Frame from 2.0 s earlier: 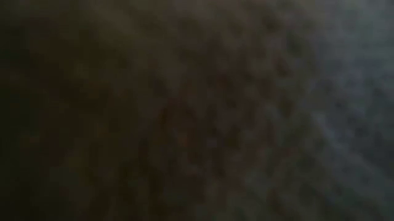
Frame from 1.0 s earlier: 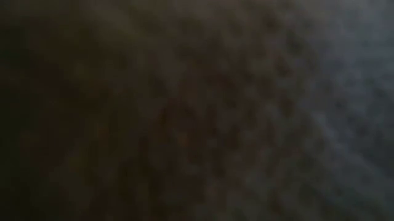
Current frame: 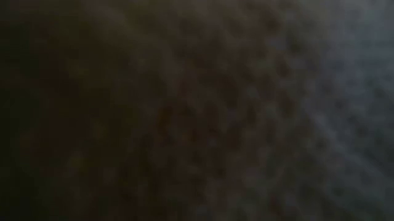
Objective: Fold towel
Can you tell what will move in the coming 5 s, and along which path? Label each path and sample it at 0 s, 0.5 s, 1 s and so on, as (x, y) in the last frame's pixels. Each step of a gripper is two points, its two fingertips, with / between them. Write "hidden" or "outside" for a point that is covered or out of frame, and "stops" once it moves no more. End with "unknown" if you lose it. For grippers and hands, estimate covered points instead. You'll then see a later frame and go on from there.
robot's left gripper: (107, 130)/(107, 130) (122, 118)/(123, 118) (96, 141)/(97, 141) (84, 135)/(84, 136) (121, 101)/(122, 101) (112, 79)/(112, 78) (101, 140)/(102, 139) (96, 149)/(97, 142) (93, 144)/(91, 135) (93, 136)/(90, 127) (102, 147)/(98, 137)
robot's right gripper: (213, 105)/(216, 105) (209, 102)/(213, 102) (204, 97)/(208, 100) (204, 96)/(209, 101) (202, 96)/(207, 100) (195, 95)/(201, 99) (194, 94)/(200, 98) (196, 94)/(200, 99) (189, 88)/(194, 94) stops

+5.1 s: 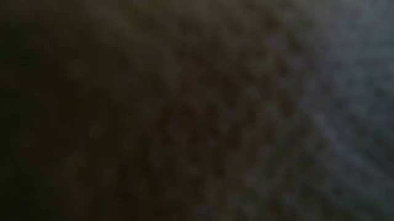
white plaid towel: (197, 110) (197, 110) (197, 116) (197, 120) (197, 120) (197, 120) (208, 113) (233, 104) (252, 100) (257, 105) (258, 105)
robot's left gripper: (106, 148)/(102, 140) (130, 74)/(129, 73) (128, 4)/(128, 3) (116, 2)/(116, 1) (117, 5)/(117, 4) (123, 7)/(122, 6) (116, 49)/(111, 32) (117, 62)/(116, 49) (136, 69)/(133, 56) (96, 58)/(99, 51) (130, 119)/(127, 115)
robot's right gripper: (188, 87)/(192, 93) (209, 39)/(209, 45) (176, 6)/(178, 17) outside/(148, 16) (143, 18)/(140, 30) (139, 21)/(139, 21) outside outside outside outside outside

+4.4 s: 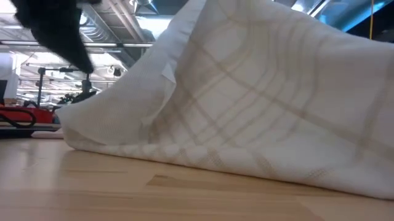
white plaid towel: (257, 104) (258, 105) (258, 106) (258, 109) (256, 114) (255, 117) (256, 117) (255, 116) (241, 110) (237, 80) (170, 65)
robot's left gripper: (90, 73)/(93, 71) (121, 92)/(113, 80) (114, 81)/(120, 85) (86, 105)/(89, 110) (103, 114)/(103, 117) (113, 132)/(113, 136) (118, 139)/(119, 142) (115, 140)/(115, 140) (111, 43)/(111, 43) outside outside

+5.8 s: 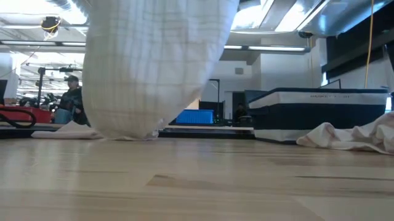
white plaid towel: (154, 52) (161, 54) (168, 57) (185, 62) (244, 83) (255, 93) (258, 101) (263, 108) stops
robot's left gripper: outside outside outside outside outside outside (159, 28)/(160, 28) (196, 99)/(199, 101) (201, 122)/(204, 120) (210, 122)/(211, 119) (209, 122)/(209, 122)
robot's right gripper: outside outside outside outside outside outside outside (261, 23)/(261, 23) (265, 39)/(265, 39) (263, 37)/(263, 37) (263, 37)/(263, 37)

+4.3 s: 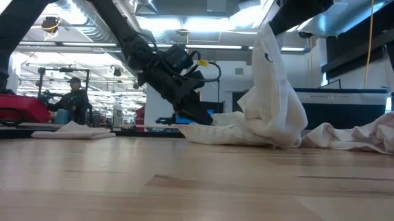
white plaid towel: (262, 112) (262, 111) (250, 100) (222, 74) (114, 68) (172, 68) (183, 67) (183, 60) (187, 59) (186, 75) (193, 107)
robot's left gripper: (208, 124)/(210, 121) (209, 123)/(210, 120) (205, 88)/(205, 88) outside outside outside outside outside outside outside outside
robot's right gripper: (264, 38)/(264, 38) (263, 37)/(263, 37) (260, 24)/(260, 24) outside outside outside outside outside outside outside outside

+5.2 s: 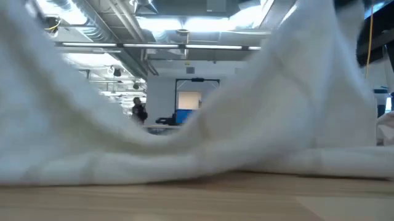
white plaid towel: (200, 126) (220, 139) (217, 143) (217, 143) (218, 146) (220, 151) (218, 151) (216, 151) stops
robot's left gripper: outside outside (92, 103)/(95, 102) (81, 141)/(84, 137) (94, 98)/(90, 83) (105, 89)/(111, 90) (99, 129)/(102, 132) (122, 128)/(122, 125) (98, 109)/(100, 113) (91, 126)/(93, 130) (128, 136)/(129, 137)
robot's right gripper: (331, 3)/(331, 3) (386, 64)/(371, 82) (241, 66)/(244, 74) (205, 109)/(210, 109) (253, 162)/(248, 159) (244, 151)/(239, 148) (223, 152)/(223, 148) stops

